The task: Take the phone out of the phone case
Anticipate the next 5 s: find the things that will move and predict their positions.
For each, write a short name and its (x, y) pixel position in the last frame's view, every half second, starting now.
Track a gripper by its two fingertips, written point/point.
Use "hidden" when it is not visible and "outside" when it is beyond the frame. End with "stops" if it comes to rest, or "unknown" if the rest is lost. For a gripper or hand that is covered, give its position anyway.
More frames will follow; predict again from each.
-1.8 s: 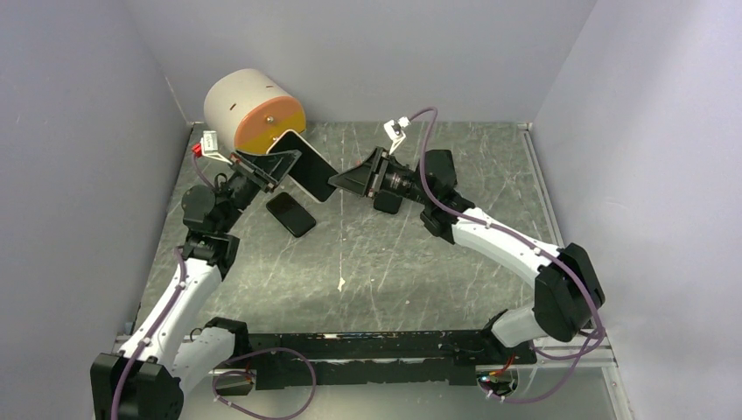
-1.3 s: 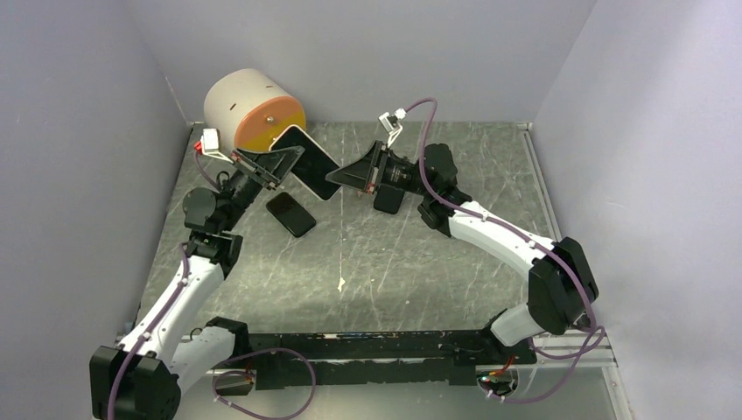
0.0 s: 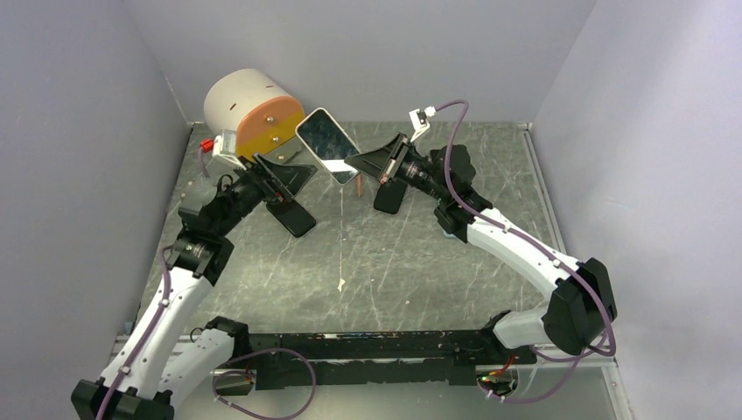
black smartphone: (329, 146) (333, 141) (335, 134) (336, 132) (336, 134) (339, 142) (360, 146) (399, 152) (449, 162) (474, 166) (469, 166)
beige phone case: (329, 146) (333, 141) (335, 134) (336, 132) (336, 134) (339, 142) (312, 144) (298, 160) (302, 192) (305, 208) (306, 208)
robot's left gripper: (298, 167)/(314, 166) (313, 172)/(327, 169) (328, 174)/(340, 171) (336, 170)/(344, 166) (342, 160)/(344, 159) (338, 165)/(339, 164) (298, 158)/(299, 158) (284, 187)/(286, 187) (297, 225)/(298, 224) stops
robot's right gripper: (347, 158)/(347, 159) (349, 154)/(349, 155) (349, 149)/(350, 149) (348, 149)/(348, 149) (347, 153)/(347, 153) (351, 165)/(351, 165) (368, 170)/(368, 170) (431, 158)/(431, 158) (484, 176)/(485, 177) (477, 177)/(478, 177) (472, 176)/(473, 177)

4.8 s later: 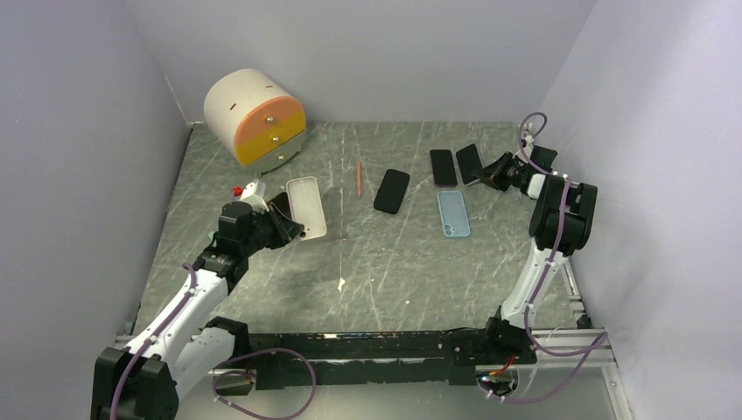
beige phone case: (306, 208) (306, 208) (307, 207) (309, 201) (315, 196) (323, 197) (325, 197) (329, 197) (370, 194) (460, 195) (488, 215)
robot's left gripper: (300, 227)/(301, 227) (300, 227)/(302, 227) (301, 226)/(303, 225) (303, 221)/(304, 220) (309, 214)/(310, 213) (315, 216)/(316, 216) (317, 217)/(318, 216) (316, 216)/(321, 215) (288, 210)/(315, 203) (251, 208)/(284, 202) (248, 205)/(282, 201)
robot's right gripper: (474, 175)/(474, 176) (469, 180)/(473, 185) (472, 175)/(480, 182) (472, 178)/(491, 190) (411, 178)/(436, 182) (342, 194)/(368, 191) (331, 200)/(347, 197) (341, 199)/(342, 199) (386, 189)/(387, 189) (477, 194)/(478, 194) (502, 217)/(503, 217)

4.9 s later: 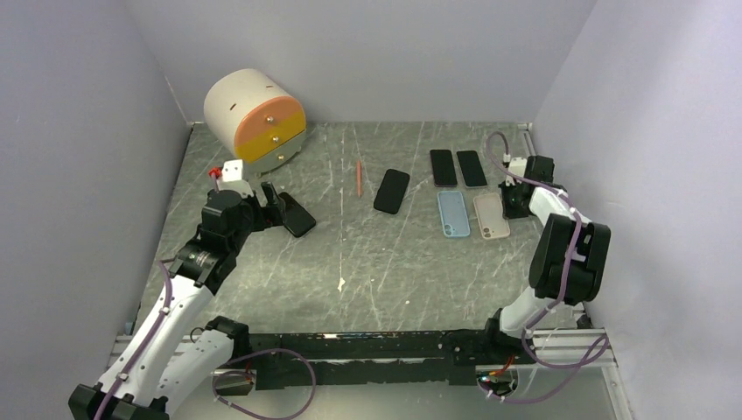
robot's left gripper: (248, 206)/(282, 201) (248, 205)/(282, 201) (248, 204)/(282, 200) (252, 207)/(285, 202) (259, 218)/(290, 211) (262, 222)/(293, 212) (262, 224)/(292, 213) stops
robot's right gripper: (504, 215)/(504, 215) (495, 213)/(495, 213) (490, 212)/(494, 212) (481, 178)/(504, 180) (469, 168)/(487, 176) (460, 163)/(476, 170) (457, 166)/(476, 172) (421, 166)/(448, 158) (427, 178)/(453, 166) (431, 178)/(457, 167) (436, 181)/(464, 171)

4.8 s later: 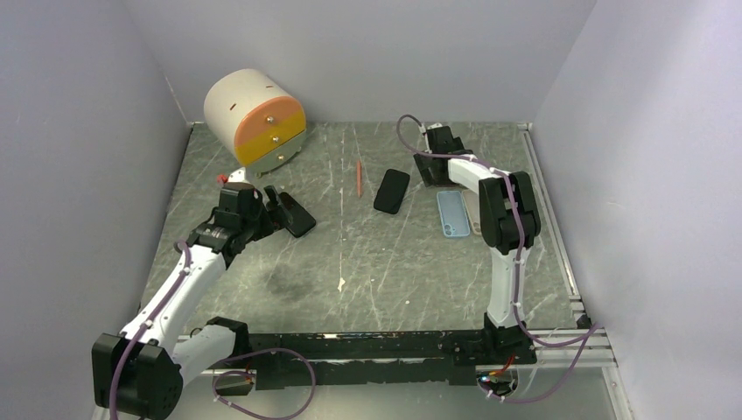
phone in black case: (392, 191) (392, 191) (392, 191) (392, 193) (393, 212) (379, 235) (355, 240) (342, 237) (343, 225) (338, 200) (332, 178)
robot's left gripper: (260, 229)/(289, 216) (261, 229)/(290, 216) (258, 229)/(288, 217) (256, 229)/(286, 217) (264, 230)/(293, 218) (289, 228)/(314, 215) (314, 230)/(334, 214) (331, 223)/(339, 215) (331, 212)/(332, 210) (319, 188)/(320, 186) (316, 168)/(316, 166)
robot's right gripper: (435, 180)/(462, 169) (422, 173)/(451, 169) (377, 187)/(406, 190) (381, 184)/(408, 188) (381, 211)/(406, 209) (368, 240)/(391, 233) (338, 238)/(357, 226) (327, 239)/(344, 225) (328, 228)/(346, 214) (356, 191)/(377, 183) (354, 194)/(367, 194)

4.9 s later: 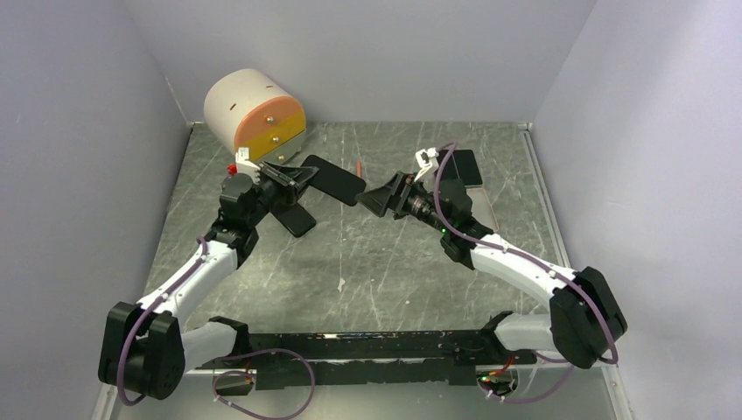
phone in black case: (333, 180) (332, 174) (329, 169) (329, 169) (327, 172) (320, 183) (317, 193) stops
robot's right gripper: (357, 195)/(372, 194) (349, 191)/(354, 191) (347, 189)/(349, 188) (345, 196)/(347, 191) (345, 200)/(346, 196) (356, 221)/(357, 199) (343, 224)/(342, 204) (337, 224)/(335, 213) (336, 222)/(336, 221) (331, 222)/(331, 222) (345, 231)/(342, 221)

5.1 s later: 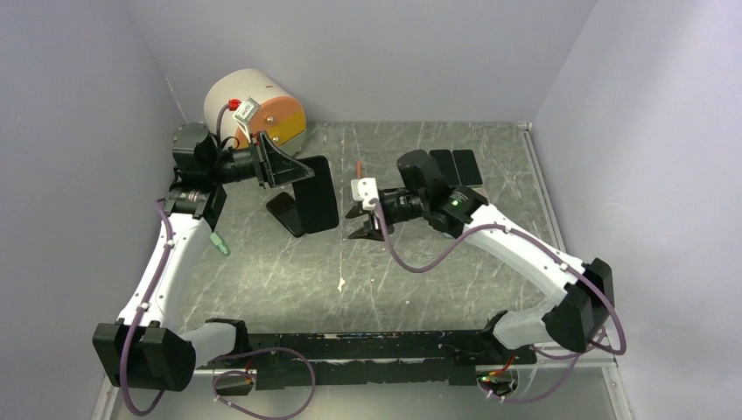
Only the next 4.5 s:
phone in black case: (314, 195) (317, 189) (318, 186) (318, 181) (318, 178) (323, 176) (327, 170) (329, 159) (338, 145) (341, 144)
robot's left gripper: (313, 170)/(313, 171) (307, 166)/(309, 165) (307, 165)/(307, 164) (306, 162)/(307, 160) (304, 157)/(305, 155) (311, 156)/(311, 155) (314, 156)/(315, 153) (314, 169)/(322, 162) (328, 177)/(335, 173) (333, 177)/(339, 174)
robot's right gripper: (348, 236)/(346, 218) (341, 213)/(352, 193) (337, 201)/(349, 195) (341, 196)/(349, 193) (339, 191)/(345, 189) (334, 192)/(338, 192) (333, 187)/(333, 187) (341, 169)/(341, 169) (345, 157)/(345, 157) (347, 157)/(347, 158)

